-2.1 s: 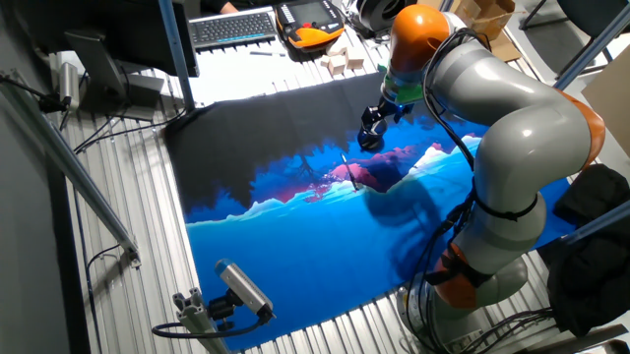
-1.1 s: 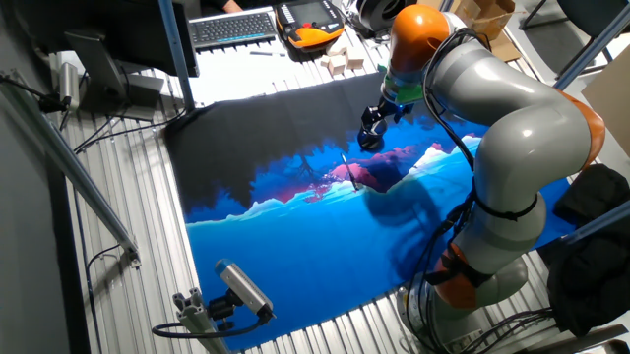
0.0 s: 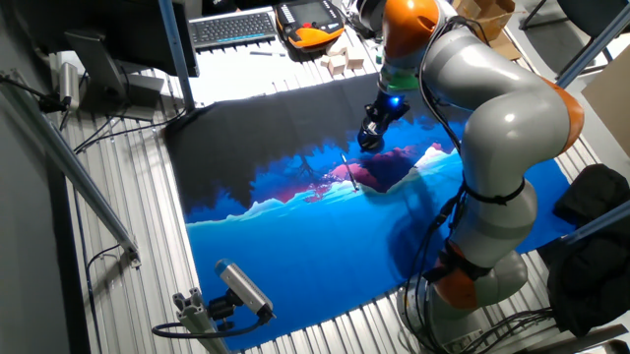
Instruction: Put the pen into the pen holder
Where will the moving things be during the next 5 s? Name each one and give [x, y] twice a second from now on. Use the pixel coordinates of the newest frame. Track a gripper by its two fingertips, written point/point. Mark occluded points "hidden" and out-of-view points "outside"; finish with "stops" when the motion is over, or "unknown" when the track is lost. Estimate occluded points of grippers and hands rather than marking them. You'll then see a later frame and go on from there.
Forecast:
gripper: [375, 128]/[385, 127] [380, 127]/[380, 127] [379, 127]/[379, 127] [380, 127]/[380, 127] [378, 128]/[378, 128] [363, 133]/[370, 132] [350, 141]/[362, 139] [344, 143]/[357, 141] [338, 146]/[351, 144] [336, 148]/[350, 145] [336, 151]/[349, 149]

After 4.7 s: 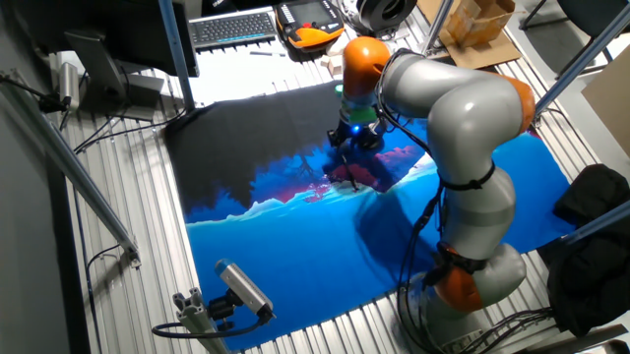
black pen: [349, 172] [349, 172] [349, 172] [349, 172] [350, 172] [350, 172] [350, 172] [350, 172] [351, 170] [353, 165] [355, 158]
gripper: [336, 150]/[349, 147] [337, 152]/[350, 150] [337, 156]/[350, 153] [338, 158]/[351, 155] [341, 159]/[350, 157] [341, 161]/[349, 159] [341, 162]/[349, 160] [341, 162]/[348, 161] [343, 162]/[346, 161] [346, 156]/[348, 155] [348, 150]/[351, 149]

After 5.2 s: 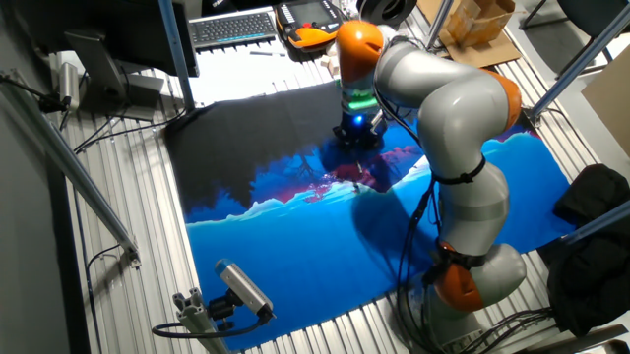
black pen: [356, 155] [362, 147] [371, 139] [374, 135] [376, 132] [377, 129] [377, 126] [377, 124] stops
gripper: [348, 148]/[351, 147] [354, 136]/[357, 136] [363, 128]/[365, 128] [368, 121]/[371, 121] [371, 118]/[374, 118] [373, 114]/[376, 113] [375, 110]/[377, 110] stops

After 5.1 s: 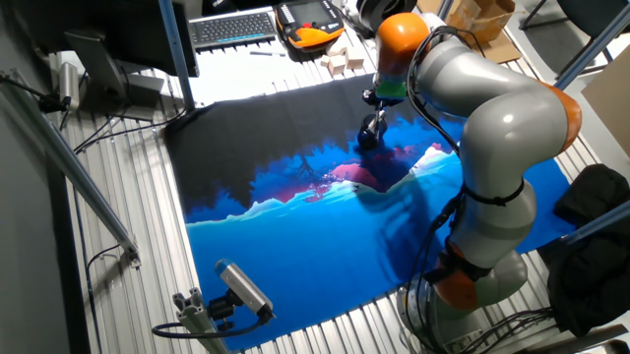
gripper: [376, 108]/[378, 108] [376, 108]/[378, 108] [378, 105]/[381, 106] [382, 99]/[385, 100] stops

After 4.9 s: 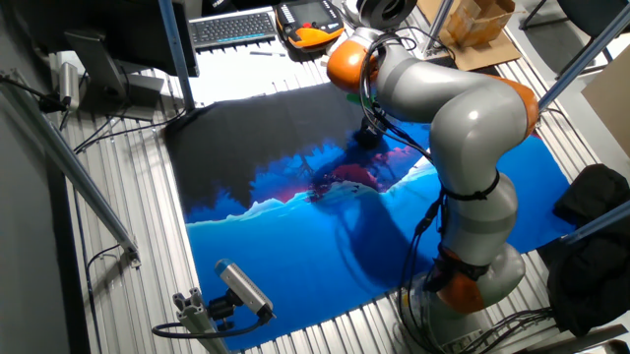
gripper: [382, 98]/[385, 99] [382, 98]/[384, 98] [380, 97]/[382, 98] [378, 97]/[380, 98] [377, 99]/[380, 100] [376, 102]/[378, 103] [375, 103]/[378, 104] stops

